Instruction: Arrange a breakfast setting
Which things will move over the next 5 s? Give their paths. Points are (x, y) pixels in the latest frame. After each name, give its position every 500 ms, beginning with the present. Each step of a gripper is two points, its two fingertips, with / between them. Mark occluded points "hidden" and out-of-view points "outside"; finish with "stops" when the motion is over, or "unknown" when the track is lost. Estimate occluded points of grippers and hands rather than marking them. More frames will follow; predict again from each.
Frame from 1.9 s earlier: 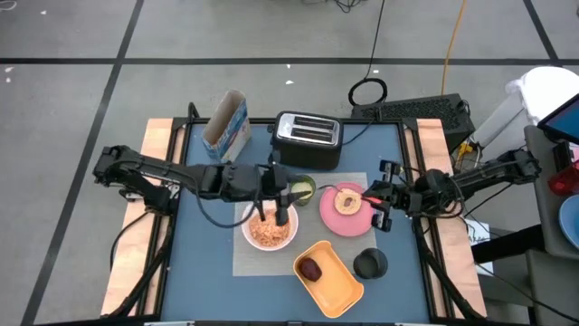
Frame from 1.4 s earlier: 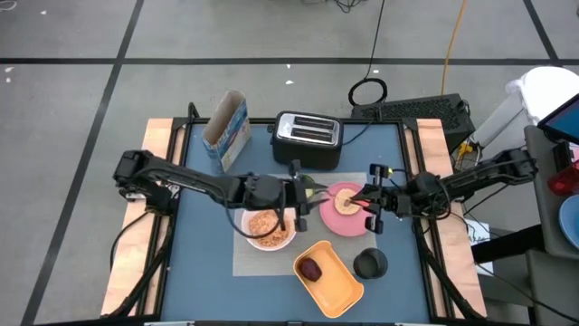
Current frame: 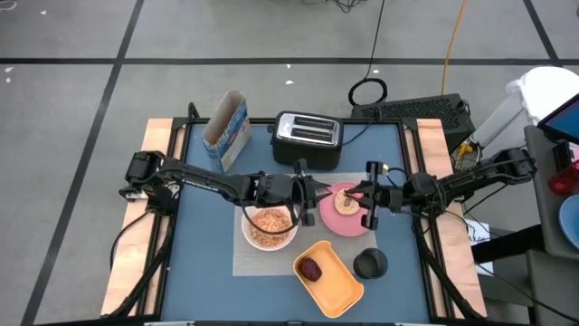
red-handled spoon: (335, 193) (334, 192) (333, 192) (333, 193) (333, 193) (334, 194) (334, 193) (329, 197) (317, 205) (310, 211) (307, 216)
robot's left gripper: (330, 186)/(331, 193) (330, 187)/(331, 193) (329, 188)/(330, 194) (330, 191)/(330, 192) (330, 193)/(330, 194) (331, 195)/(331, 195) (331, 194)/(331, 195) (328, 199)/(328, 199) (308, 208)/(308, 209) (295, 221)/(295, 221) (290, 221)/(290, 222)
robot's right gripper: (344, 195)/(344, 194) (345, 194)/(345, 194) (345, 194)/(345, 194) (345, 194)/(345, 193) (345, 195)/(345, 193) (345, 198)/(344, 191) (346, 202)/(344, 187) (353, 202)/(350, 187) (363, 198)/(359, 182) (339, 189)/(338, 173) (302, 206)/(300, 192)

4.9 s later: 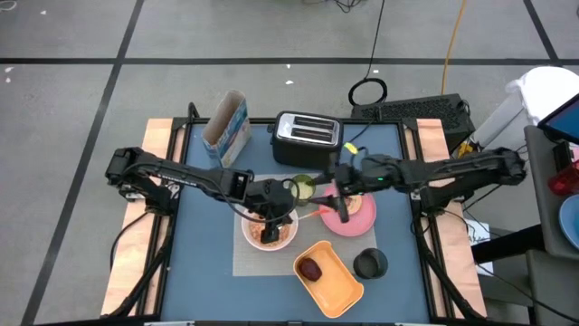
red-handled spoon: (307, 216) (307, 216) (307, 216) (307, 214) (307, 213) (307, 213) (307, 213) (306, 213) (306, 213) (307, 213) (321, 200)
robot's left gripper: (290, 221)/(290, 222) (288, 222)/(288, 222) (289, 221)/(289, 221) (290, 217)/(290, 217) (290, 217)/(290, 217) (290, 218)/(290, 218) (291, 218)/(291, 218) (291, 217)/(291, 218) (291, 217)/(291, 218) (294, 214)/(294, 219) (298, 196)/(298, 204)
robot's right gripper: (307, 199)/(306, 185) (299, 223)/(295, 211) (301, 227)/(298, 215) (305, 232)/(302, 220) (300, 221)/(296, 208) (291, 221)/(288, 208) (296, 230)/(293, 217) (296, 227)/(294, 220) (295, 224)/(295, 222) (295, 224)/(295, 223) (307, 211)/(307, 211)

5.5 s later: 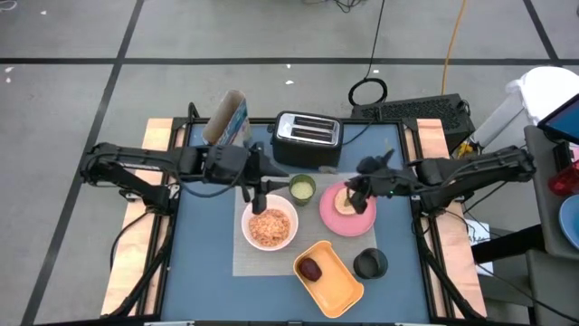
red-handled spoon: (344, 178) (362, 181) (375, 184) (377, 190) (378, 198) (378, 207) stops
robot's right gripper: (344, 184)/(345, 183) (360, 183)/(360, 183) (375, 182)/(376, 181) (380, 187)/(381, 187) (383, 195)/(384, 195) (385, 207)/(386, 206) (381, 208)/(381, 208) (380, 213)/(380, 213) (378, 215)/(378, 215) (378, 215)/(380, 214) (379, 214)/(384, 213)

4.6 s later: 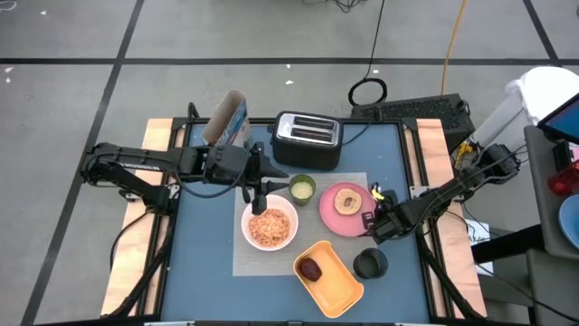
robot's right gripper: (378, 215)/(381, 214) (379, 214)/(384, 213) (381, 212)/(386, 211) (380, 212)/(385, 211) (382, 211)/(387, 210) (383, 211)/(389, 210) (379, 215)/(384, 214) (376, 217)/(381, 216) (380, 213)/(385, 212) (362, 212)/(365, 210) (347, 217)/(347, 212)

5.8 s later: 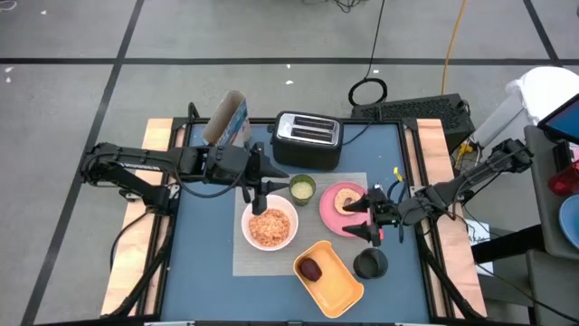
robot's right gripper: (342, 227)/(343, 209) (342, 229)/(341, 209) (335, 240)/(330, 217) (324, 253)/(318, 228) (315, 266)/(312, 241) (316, 275)/(319, 253) (315, 270)/(322, 250) (313, 269)/(322, 251) (311, 272)/(321, 254) (312, 271)/(322, 254) (313, 267)/(320, 255)

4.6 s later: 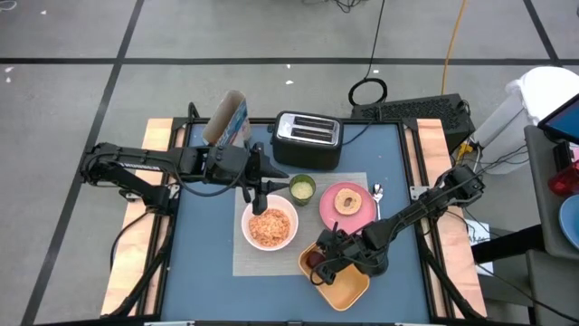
dark purple plum: (317, 261) (316, 260) (316, 260) (316, 260) (315, 261) (317, 246) (321, 220) (329, 196) (338, 195) (343, 195) (342, 197)
robot's left gripper: (288, 177)/(289, 185) (288, 177)/(289, 185) (288, 177)/(289, 185) (288, 177)/(289, 185) (289, 177)/(289, 185) (288, 177)/(289, 185) (289, 177)/(289, 185) (295, 179)/(296, 187) (310, 191)/(310, 200) (321, 193)/(320, 205) (331, 188)/(332, 207)
robot's right gripper: (313, 270)/(321, 255) (313, 266)/(320, 255) (314, 266)/(320, 256) (314, 265)/(319, 256) (313, 266)/(318, 257) (315, 261)/(318, 251) (324, 227)/(325, 213) (330, 204)/(334, 189) (340, 199)/(344, 186) (346, 203)/(348, 190) (342, 205)/(344, 192)

